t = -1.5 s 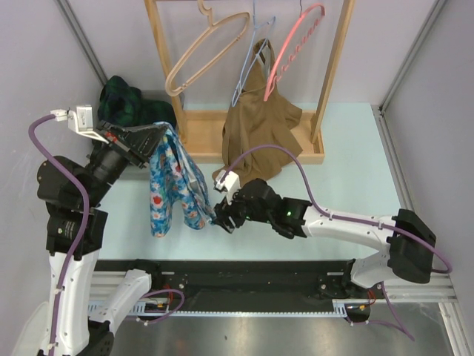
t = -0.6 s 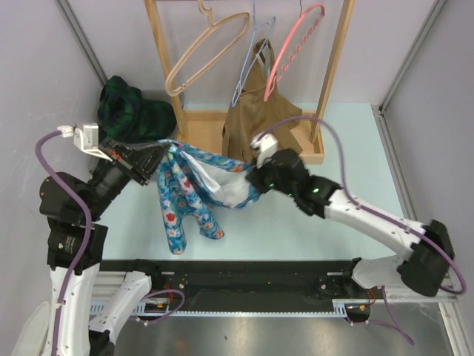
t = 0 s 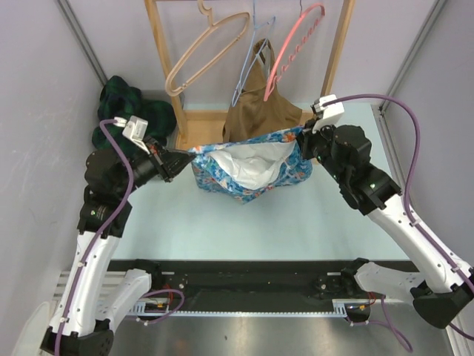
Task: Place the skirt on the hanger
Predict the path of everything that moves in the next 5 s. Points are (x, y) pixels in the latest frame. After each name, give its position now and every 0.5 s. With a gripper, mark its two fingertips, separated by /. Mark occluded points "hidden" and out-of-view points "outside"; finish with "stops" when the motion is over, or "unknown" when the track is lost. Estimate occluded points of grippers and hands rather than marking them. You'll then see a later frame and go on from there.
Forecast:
blue floral skirt: (250, 164) (249, 191) (248, 218) (246, 214) (246, 214) (247, 214) (270, 217) (282, 216) (294, 215) stops
robot's left gripper: (194, 153)/(194, 153) (182, 167)/(182, 167) (191, 176)/(205, 175) (183, 189)/(201, 188) (187, 210)/(206, 207) (187, 235)/(207, 230) (228, 247)/(228, 247) (272, 246)/(294, 256) (224, 192)/(245, 189) (195, 178)/(215, 170) (194, 181)/(214, 174)
robot's right gripper: (296, 131)/(296, 131) (307, 144)/(307, 144) (275, 166)/(293, 163) (276, 175)/(295, 173) (280, 208)/(299, 207) (292, 213)/(302, 213) (313, 204)/(313, 204) (315, 164)/(330, 170) (268, 190)/(279, 189) (240, 225)/(254, 217) (248, 211)/(250, 210)

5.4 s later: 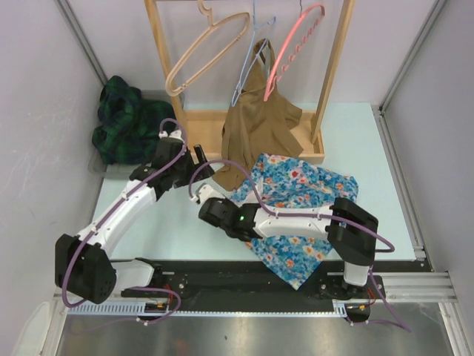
blue floral skirt: (295, 215) (287, 220) (280, 225) (274, 228) (276, 227) (276, 226) (273, 226) (275, 223) stops
robot's left gripper: (192, 179)/(213, 172) (192, 178)/(212, 171) (211, 177)/(231, 175) (205, 215)/(227, 214) (200, 240)/(221, 236) (214, 243)/(214, 242) (216, 251)/(216, 251) (205, 257)/(225, 252) (222, 200)/(231, 198) (234, 184)/(244, 183) (239, 184)/(239, 184)
robot's right gripper: (231, 211)/(231, 211) (215, 240)/(218, 234) (245, 208)/(261, 198) (298, 194)/(318, 200) (319, 190)/(340, 201) (316, 187)/(335, 197) (315, 185)/(315, 185) (310, 153)/(326, 159) (292, 160)/(310, 164) (291, 169)/(309, 173) (295, 171)/(312, 175)

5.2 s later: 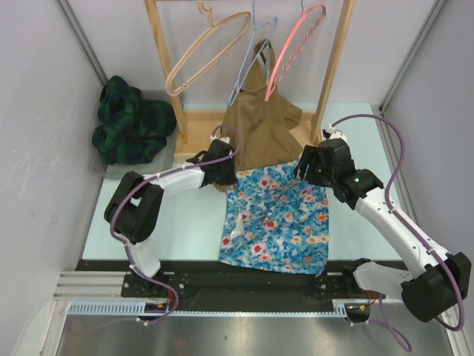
blue floral skirt: (277, 220) (274, 217) (271, 215) (270, 214) (270, 214) (270, 214) (269, 217) (267, 222) stops
robot's left gripper: (236, 181)/(236, 181) (233, 156)/(233, 156) (212, 161)/(231, 158) (190, 184)/(211, 180) (172, 182)/(192, 174) (167, 178)/(189, 169) (165, 171)/(187, 161) (165, 151)/(187, 143) (161, 108)/(186, 98) (157, 62)/(187, 54) (164, 75)/(191, 70)
robot's right gripper: (295, 171)/(313, 176) (292, 174)/(309, 177) (286, 176)/(303, 179) (242, 243)/(254, 230) (214, 257)/(221, 244) (218, 244)/(221, 240) (219, 252)/(219, 252) (223, 241)/(236, 223) (239, 181)/(258, 172) (244, 178)/(263, 170) (246, 179)/(265, 171)

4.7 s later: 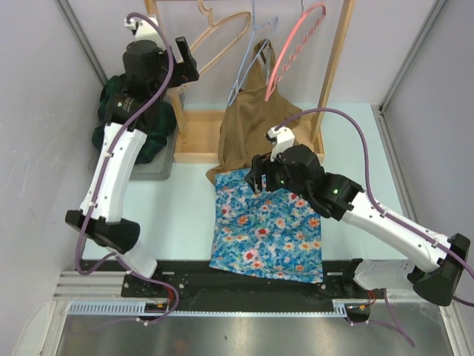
beige plastic hanger: (209, 47) (211, 48) (216, 47) (210, 45) (193, 58) (173, 117) (178, 150) (180, 160) (187, 157) (196, 159) (200, 159)
robot's left gripper: (163, 67)/(193, 61) (170, 74)/(189, 72) (194, 80)/(195, 80) (193, 75)/(193, 75) (180, 100)/(180, 100) (163, 169)/(164, 169) (168, 196)/(168, 196) (171, 198)/(171, 198) (178, 194)/(179, 194) (188, 196)/(188, 196) (189, 197)/(190, 197)
robot's right gripper: (245, 178)/(264, 170) (248, 180)/(266, 172) (249, 181)/(267, 173) (249, 182)/(267, 175) (249, 178)/(274, 170) (246, 168)/(271, 160) (210, 160)/(237, 153) (171, 148)/(198, 142) (173, 157)/(199, 151) (186, 158)/(199, 156) (189, 160)/(205, 157)

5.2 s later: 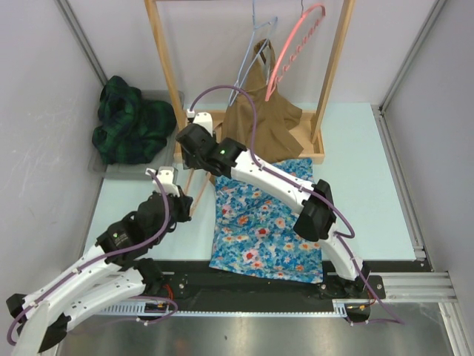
beige plastic hanger: (200, 159) (201, 158) (200, 158) (199, 163) (199, 170) (226, 195) (231, 215) (224, 212) (220, 211) (225, 211) (224, 206)
robot's left gripper: (190, 197)/(190, 197) (189, 201)/(189, 201) (189, 201)/(190, 201) (191, 202)/(192, 202) (183, 199)/(200, 200) (182, 187)/(202, 187) (197, 199)/(212, 198) (205, 193)/(217, 193) (199, 186)/(210, 184) (203, 185)/(213, 183) (210, 175)/(223, 176)
robot's right gripper: (189, 159)/(205, 157) (198, 153)/(204, 152) (192, 152)/(207, 150) (196, 157)/(198, 157) (200, 159)/(201, 159) (223, 175)/(224, 175) (228, 202)/(228, 202) (220, 195)/(220, 195) (222, 206)/(223, 206) (229, 201)/(230, 201) (227, 195)/(228, 195)

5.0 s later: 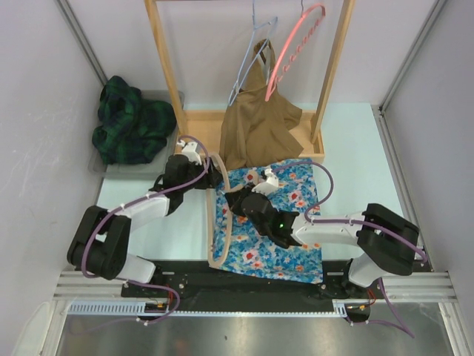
blue floral skirt: (267, 222) (267, 222) (267, 222) (267, 222) (267, 222) (267, 222) (267, 222) (267, 222) (267, 222) (261, 220) (252, 215)
beige plastic hanger: (224, 206) (224, 205) (227, 207) (226, 210) (228, 211) (226, 211) (225, 211) (226, 211) (227, 211) (226, 213) (224, 216)
robot's left gripper: (210, 175)/(223, 176) (216, 177)/(219, 177) (210, 173)/(221, 174) (212, 175)/(222, 176) (211, 179)/(223, 178) (215, 175)/(223, 174) (217, 177)/(222, 176) (216, 179)/(221, 178) (221, 171)/(221, 171) (211, 162)/(211, 162) (210, 150)/(210, 150)
robot's right gripper: (227, 195)/(228, 195) (228, 194)/(229, 194) (232, 197)/(232, 197) (230, 200)/(231, 200) (235, 201)/(235, 201) (230, 201)/(231, 202) (231, 200)/(231, 201) (231, 200)/(232, 200) (233, 201)/(233, 202) (234, 205)/(234, 205) (230, 210)/(231, 211)

